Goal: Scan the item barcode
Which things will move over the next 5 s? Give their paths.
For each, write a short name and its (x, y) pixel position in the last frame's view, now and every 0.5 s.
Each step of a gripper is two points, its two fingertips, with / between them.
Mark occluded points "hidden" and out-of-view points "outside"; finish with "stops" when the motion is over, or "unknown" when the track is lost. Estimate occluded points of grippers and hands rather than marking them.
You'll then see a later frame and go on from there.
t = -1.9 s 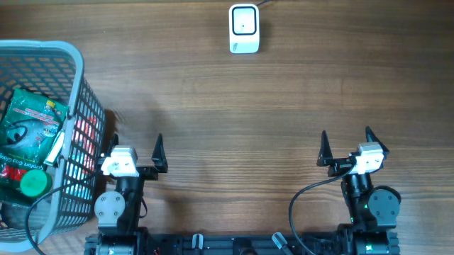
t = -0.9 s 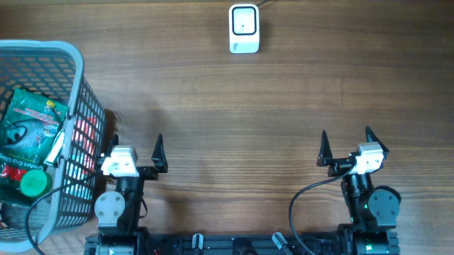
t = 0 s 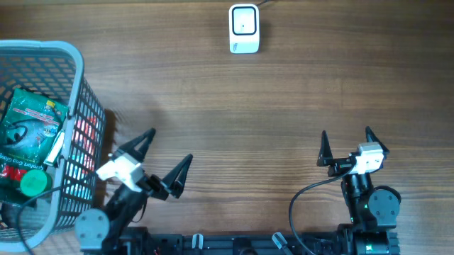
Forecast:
jar with green lid: (37, 183) (37, 183) (37, 183) (37, 183) (37, 183) hidden hidden (28, 201) hidden hidden (2, 171)
robot's left gripper: (156, 132)/(188, 155) (135, 76)/(170, 84) (27, 81)/(52, 41) (8, 187)/(1, 143) (37, 214)/(30, 179) (42, 213)/(39, 178) (39, 216)/(35, 180) (35, 233)/(27, 199) (36, 232)/(29, 202) (42, 230)/(37, 209) outside

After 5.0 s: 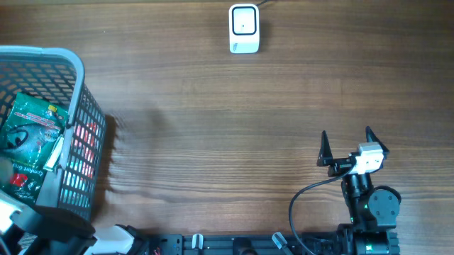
green 3M gloves package: (26, 152) (26, 152) (26, 152) (26, 152) (26, 152) (26, 152) (26, 152) (26, 152) (28, 154) (38, 161) (38, 161)
jar with green lid: (2, 171) (123, 89) (234, 100) (265, 128) (255, 125) stops
slim green and white pack: (54, 153) (54, 153) (54, 153) (54, 153) (54, 153) (54, 153) hidden hidden hidden (69, 117) (69, 117)
robot's left gripper: outside (113, 57)/(129, 34) (239, 107)/(262, 104) (254, 126)/(287, 126) (113, 43)/(159, 16) (28, 163)/(23, 120) (67, 160)/(50, 129) (68, 155)/(64, 145) (25, 120)/(22, 111) (14, 136)/(2, 99) (49, 129)/(43, 97)

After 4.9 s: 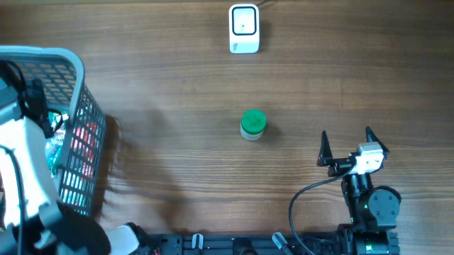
slim green and white pack: (69, 117) hidden hidden hidden (148, 119) (230, 143) (232, 148) stops
robot's left gripper: (41, 126)/(34, 92) (65, 136)/(62, 108) (64, 121)/(64, 120) (6, 104)/(6, 104) (163, 101)/(163, 101) (225, 131)/(226, 130) (148, 97)/(186, 71) outside (44, 177)/(46, 140) (63, 192)/(65, 158) (73, 188)/(74, 165)

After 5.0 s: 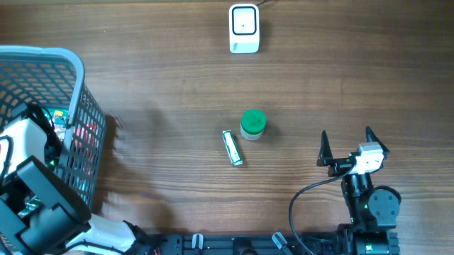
light teal wipes packet: hidden hidden (61, 137) (133, 144) (200, 149) stops
small red and white pack: (85, 135) (85, 135) (85, 135) (85, 135) (85, 135) hidden (85, 135) (85, 135) (85, 135) (53, 124) (35, 112)
red stick sachet: (87, 160) (87, 160) (87, 160) (87, 160) (87, 160) hidden (87, 160) (87, 160) (87, 160) (79, 173) (72, 184)
robot's left gripper: (73, 189)/(74, 164) (59, 171)/(59, 171) (40, 124)/(40, 124) (200, 127)/(200, 127) (188, 140)/(208, 116) (64, 100)/(81, 53) (1, 179)/outside (34, 144)/(40, 107) (81, 159)/(88, 126) (83, 146)/(84, 139) (8, 122)/(10, 109)

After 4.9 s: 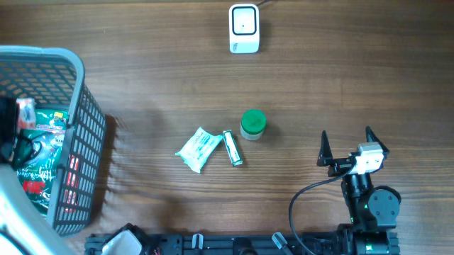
small red and white pack: (23, 113) (109, 107) (193, 100) (223, 112) (220, 116) stops
robot's left gripper: (5, 118)/(7, 105) (111, 104)/(118, 95) (194, 91)/(202, 84) (215, 111)/(222, 103) (189, 102)/(214, 75) (19, 122)/(22, 71) (54, 153)/(66, 118) (72, 175)/(81, 143) (82, 165)/(82, 165) (27, 153)/(30, 120) (65, 180)/(63, 147)

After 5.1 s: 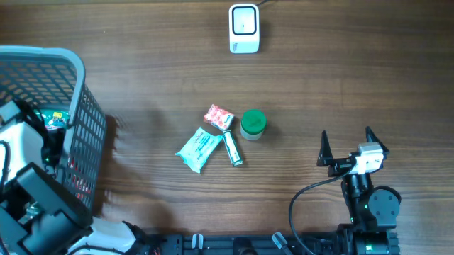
green 3M gloves package: (37, 164) (38, 175) stops
red stick sachet: (77, 178) (75, 178) (70, 177) (44, 160) (33, 89) (198, 55) (316, 92) (295, 147) stops
robot's left gripper: (68, 180)/(66, 148) (68, 167)/(68, 167) (47, 152)/(47, 152) (23, 140)/(23, 140) (6, 80)/(6, 80) (190, 37)/(190, 37) (321, 80)/(321, 79) (291, 107)/(317, 97) (149, 44)/(180, 18) (18, 157)/outside (68, 179)/(42, 156)

